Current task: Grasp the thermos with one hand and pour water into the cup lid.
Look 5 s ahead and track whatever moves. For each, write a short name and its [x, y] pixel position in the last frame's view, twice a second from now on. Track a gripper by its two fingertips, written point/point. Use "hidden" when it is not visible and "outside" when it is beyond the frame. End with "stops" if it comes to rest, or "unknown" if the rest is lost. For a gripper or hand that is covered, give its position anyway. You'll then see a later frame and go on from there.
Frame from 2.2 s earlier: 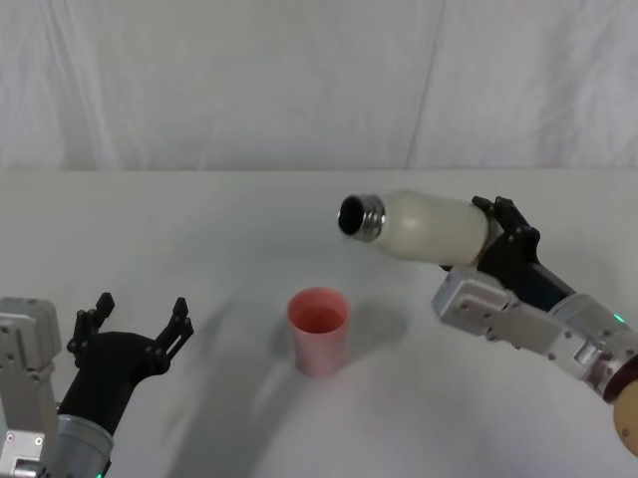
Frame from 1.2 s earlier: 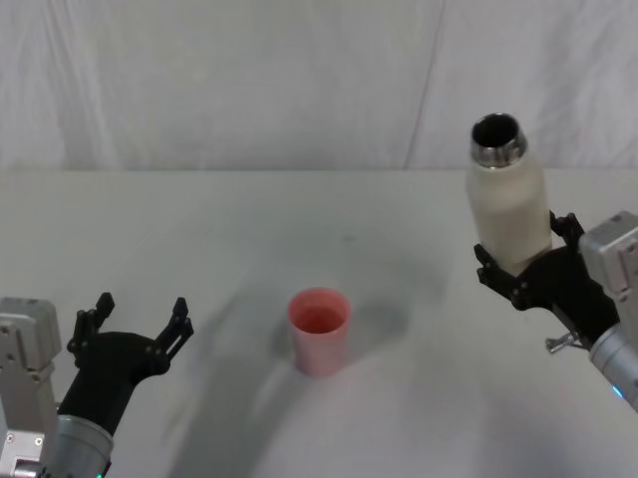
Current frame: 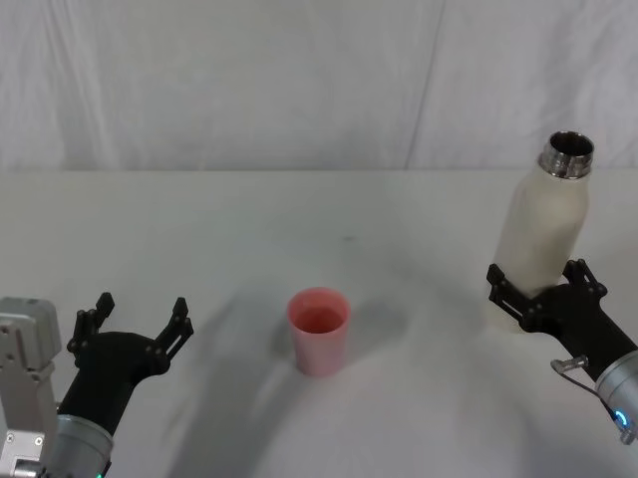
cream thermos with steel neck: [538, 236] [528, 233] [518, 230] [518, 232] [525, 237] [525, 239] [524, 240] [525, 242] stops
robot's right gripper: [492, 263]/[547, 249] [478, 247]/[533, 234] [467, 250]/[520, 237] [478, 260]/[530, 248] [481, 263]/[532, 253] [482, 264]/[534, 254] [482, 265]/[533, 254] [483, 265]/[535, 254] [483, 269]/[535, 258] stops

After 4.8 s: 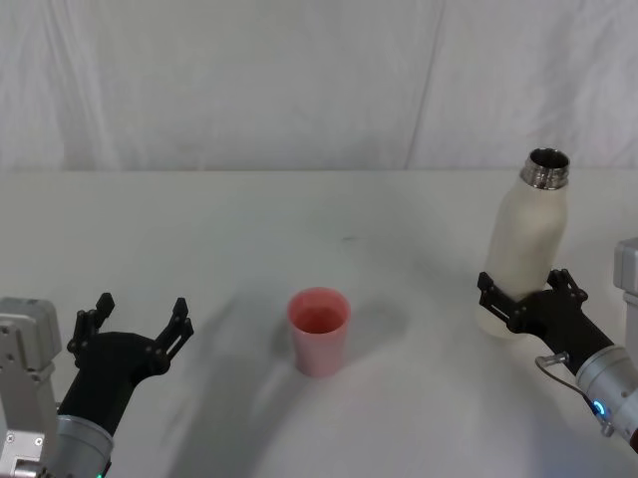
cream thermos with steel neck: [524, 246] [524, 246] [524, 248] [524, 249] [524, 249] [527, 250] [530, 252] stops
robot's right gripper: [482, 271]/[533, 260] [482, 272]/[533, 261] [480, 272]/[535, 261] [481, 272]/[535, 261] [481, 272]/[535, 260] [483, 273]/[537, 262] [491, 281]/[545, 270] [496, 301]/[549, 289] [506, 326]/[560, 314] [524, 338]/[582, 325] [531, 333]/[594, 316]

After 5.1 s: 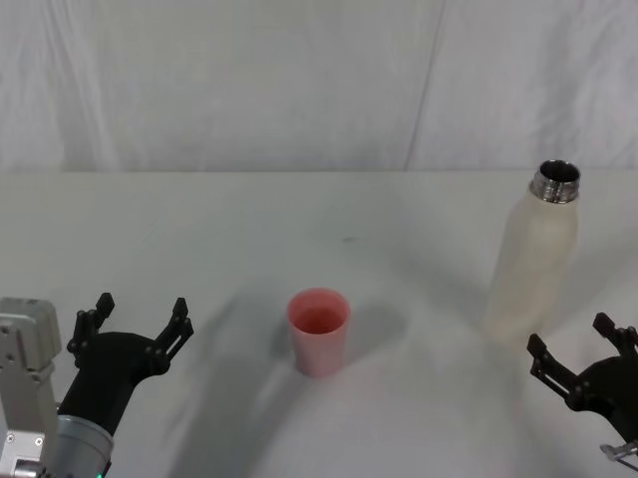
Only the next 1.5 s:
robot's right gripper: [533, 332]/[595, 315] [529, 321]/[593, 302] stops

